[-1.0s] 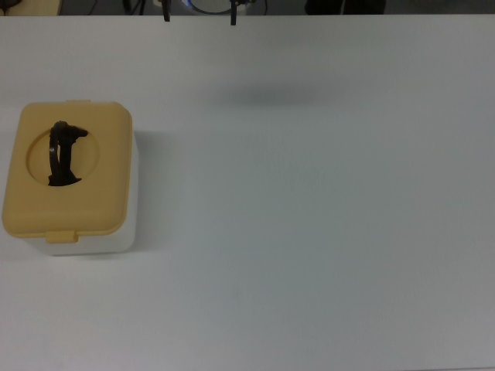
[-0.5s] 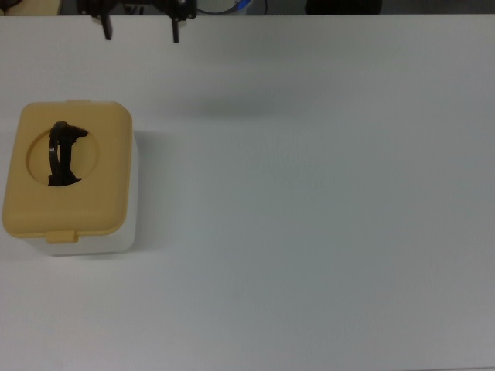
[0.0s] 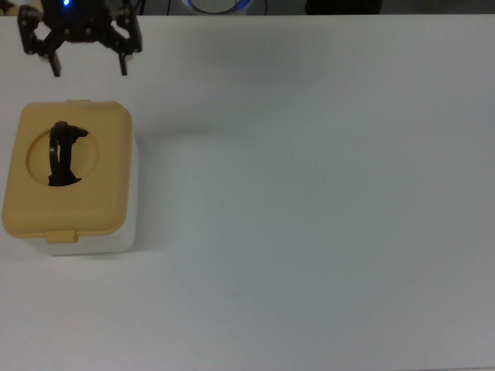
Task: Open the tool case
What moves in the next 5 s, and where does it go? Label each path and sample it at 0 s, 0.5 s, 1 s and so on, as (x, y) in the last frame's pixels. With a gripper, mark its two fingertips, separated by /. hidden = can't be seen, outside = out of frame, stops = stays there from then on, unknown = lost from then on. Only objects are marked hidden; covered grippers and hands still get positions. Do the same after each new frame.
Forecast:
yellow lid with black handle: (68, 168) (68, 168) (68, 168) (68, 168) (69, 168) (68, 165) (107, 159) (219, 151) (250, 168) (255, 187) (255, 191)
gripper: (60, 73)/(122, 73) (35, 123)/(93, 124) (26, 130)/(75, 131) (43, 149)/(83, 149) (64, 155)/(70, 155) (61, 154)/(65, 154) (93, 135)/(98, 135) (220, 138)/(224, 137) (252, 157)/(256, 157) (256, 178)/(260, 178) (256, 183)/(260, 182)

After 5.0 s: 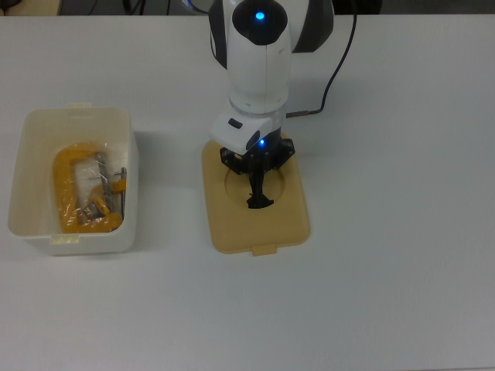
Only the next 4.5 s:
gripper: (256, 183)/(260, 182) (234, 174)/(265, 170) (165, 82)/(222, 81) (141, 32)/(201, 32) (148, 11)/(210, 12) (151, 13)/(213, 15) (151, 35)/(210, 36) stops

